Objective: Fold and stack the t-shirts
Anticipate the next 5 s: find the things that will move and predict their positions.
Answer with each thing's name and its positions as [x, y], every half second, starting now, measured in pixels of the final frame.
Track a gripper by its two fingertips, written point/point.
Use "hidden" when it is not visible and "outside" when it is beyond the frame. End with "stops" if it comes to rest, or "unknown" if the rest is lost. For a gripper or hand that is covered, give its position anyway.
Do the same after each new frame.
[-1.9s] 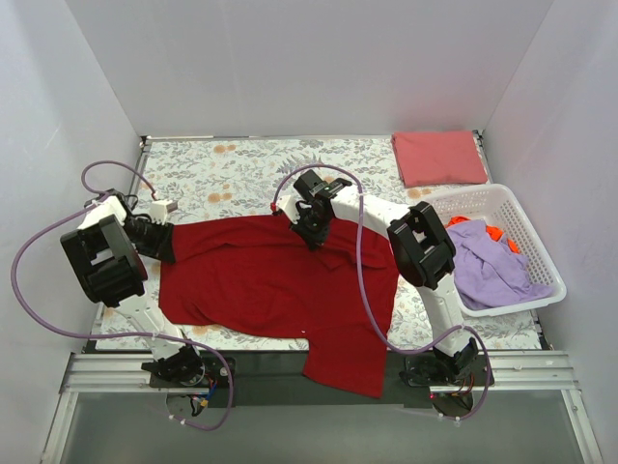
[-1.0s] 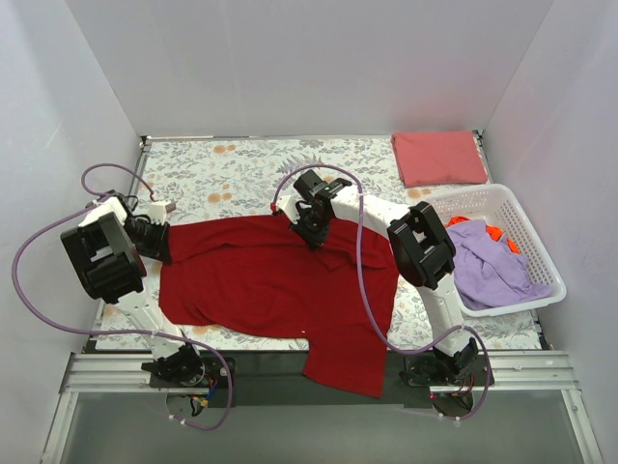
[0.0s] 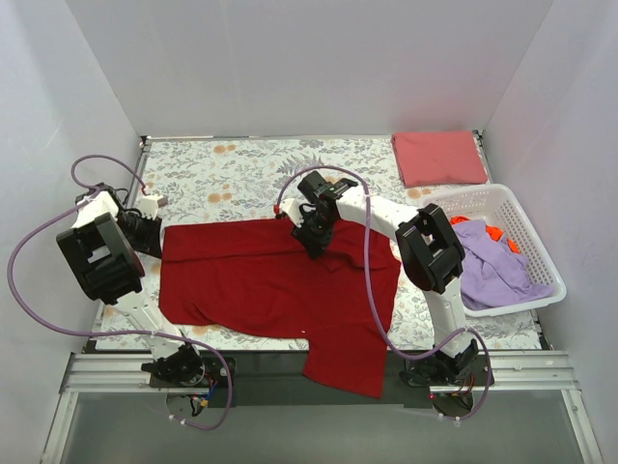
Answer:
robot's left gripper: [159, 256]/[162, 256] [181, 231]/[190, 234] [317, 248]/[321, 258] [334, 261]/[338, 272] [337, 263]/[341, 275] [336, 266]/[339, 276] [336, 267]/[336, 268] [337, 258]/[337, 259] [332, 262]/[332, 263] [327, 269]/[327, 270] [320, 269]/[321, 276]
robot's right gripper: [312, 258]/[315, 251] [351, 230]/[357, 224] [386, 256]/[391, 255] [383, 264]/[389, 263] [381, 266]/[387, 265] [384, 265]/[384, 265] [381, 263]/[381, 263] [382, 257]/[382, 257] [385, 268]/[385, 268] [380, 282]/[380, 282] [375, 289]/[380, 286]

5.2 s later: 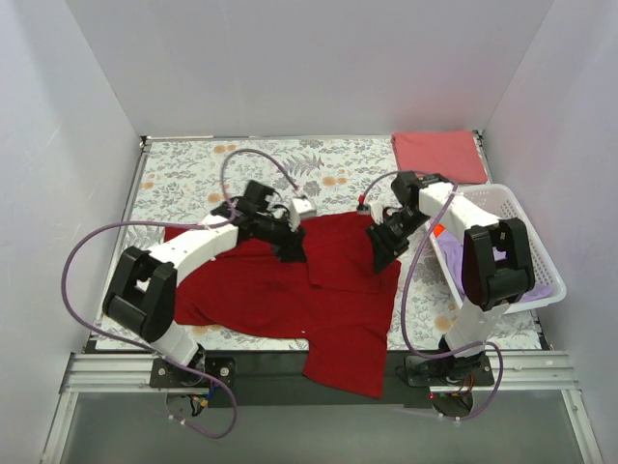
dark red t-shirt: [290, 285] [290, 285] [288, 272] [285, 240] [285, 240] [285, 240] [285, 240] [283, 241] [281, 243] stops
robot's left gripper: [303, 252]/[306, 259] [196, 231]/[203, 230] [184, 235]/[191, 232] [178, 199]/[188, 195] [163, 232]/[173, 229] [175, 248]/[187, 247] [173, 245]/[174, 245] [166, 280]/[167, 280] [149, 281]/[159, 285] [165, 285]/[174, 287] [168, 290]/[177, 294]
robot's right gripper: [374, 272]/[379, 269] [367, 218]/[370, 216] [372, 213]/[374, 212] [365, 184]/[371, 180] [362, 208]/[367, 203] [364, 255]/[368, 251] [368, 266]/[372, 261] [374, 276]/[379, 272] [372, 272]/[377, 266] [366, 296]/[369, 290] [371, 303]/[374, 290]

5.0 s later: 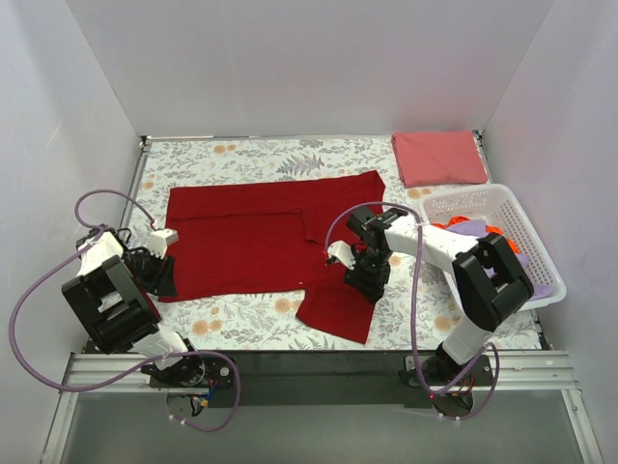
dark red t-shirt: [281, 246] [281, 246] [281, 246] [281, 246] [281, 246] [281, 246] [281, 246] [281, 246] [282, 246] [282, 241] [279, 228]
robot's left gripper: [168, 290]/[177, 294] [173, 282]/[181, 287] [174, 281]/[183, 286] [162, 270]/[168, 279] [169, 278]/[171, 290] [170, 283]/[172, 292] [163, 281]/[164, 292] [163, 292]/[164, 302] [163, 294]/[163, 296] [156, 281]/[156, 283] [153, 252]/[153, 253]
robot's right gripper: [371, 303]/[374, 290] [368, 297]/[369, 276] [371, 302]/[371, 289] [370, 291]/[370, 291] [370, 291]/[370, 291] [371, 291]/[371, 291] [370, 291]/[370, 291] [370, 291]/[370, 291] [371, 291]/[371, 291] [376, 276]/[376, 276] [370, 236]/[370, 236]

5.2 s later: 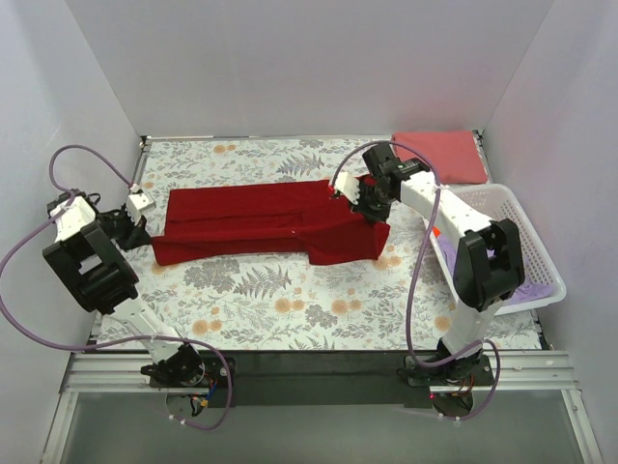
robot's left gripper: [152, 240]/[153, 241] [168, 226]/[168, 227] [168, 226]/[169, 227] [167, 227]/[168, 228] [164, 224]/[170, 230] [159, 244]/[172, 243] [162, 251]/[178, 247] [164, 252]/[168, 251] [162, 257]/[163, 257] [161, 259]/[167, 259] [251, 213]/[259, 220]
robot's right gripper: [369, 220]/[369, 220] [369, 205]/[369, 205] [366, 200]/[366, 200] [364, 197]/[364, 197] [362, 194]/[364, 186] [385, 214]/[393, 207] [377, 239]/[385, 234] [380, 240]/[381, 239] [389, 243]/[389, 243] [389, 260]/[399, 253] [379, 242]/[387, 238]

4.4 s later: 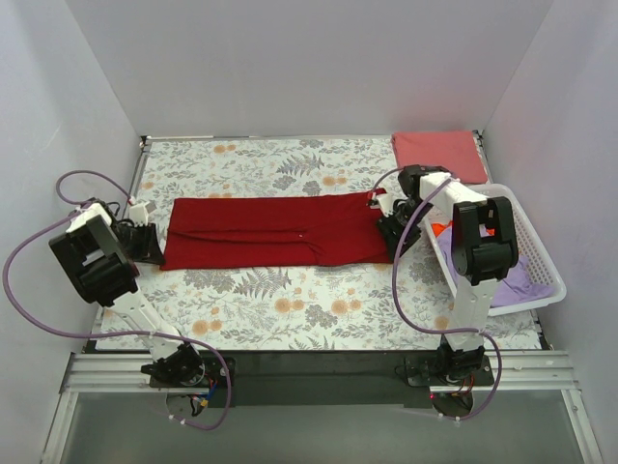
robot's left gripper: [161, 262]/[166, 262] [228, 207]/[237, 214] [316, 266]/[328, 269] [323, 265]/[338, 262] [321, 272]/[335, 267] [320, 273]/[334, 268] [325, 269]/[332, 265] [321, 269]/[331, 262] [326, 265]/[327, 265] [323, 231]/[324, 231] [314, 216]/[314, 216]
robot's right gripper: [391, 261]/[398, 256] [381, 241]/[389, 235] [381, 258]/[388, 256] [381, 262]/[389, 261] [379, 257]/[386, 257] [378, 253]/[385, 253] [380, 251]/[380, 251] [380, 251]/[380, 251] [378, 249]/[378, 249] [371, 218]/[371, 218] [363, 201]/[363, 201]

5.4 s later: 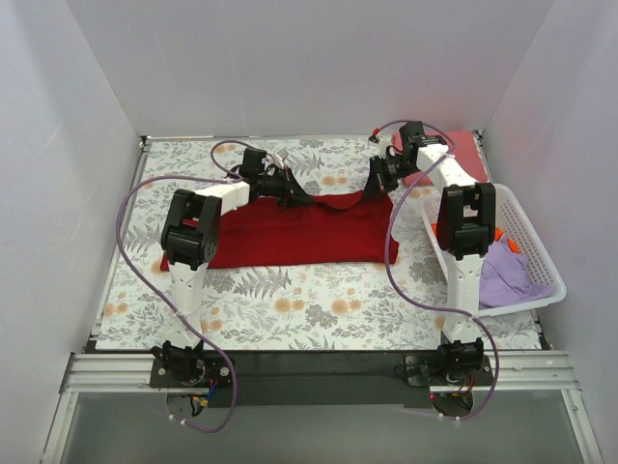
dark red t-shirt: [281, 230] [281, 230] [281, 230] [281, 230] [281, 230] [281, 230] [281, 229] [283, 223] [287, 226] [296, 242] [299, 251]
robot's left gripper: [313, 203]/[314, 202] [312, 210]/[313, 209] [304, 214]/[305, 213] [310, 233]/[311, 231] [311, 245]/[315, 241] [313, 217]/[317, 214] [314, 238]/[318, 234] [278, 206]/[287, 205] [234, 242]/[240, 248] [259, 274]/[262, 282] [306, 249]/[310, 255]
robot's right gripper: [362, 198]/[362, 198] [361, 201]/[361, 201] [365, 221]/[365, 221] [371, 222]/[371, 222] [373, 227]/[377, 227] [364, 210]/[365, 209] [359, 224]/[360, 224] [357, 182]/[359, 181] [364, 150]/[371, 145] [377, 194]/[379, 193] [383, 211]/[383, 211]

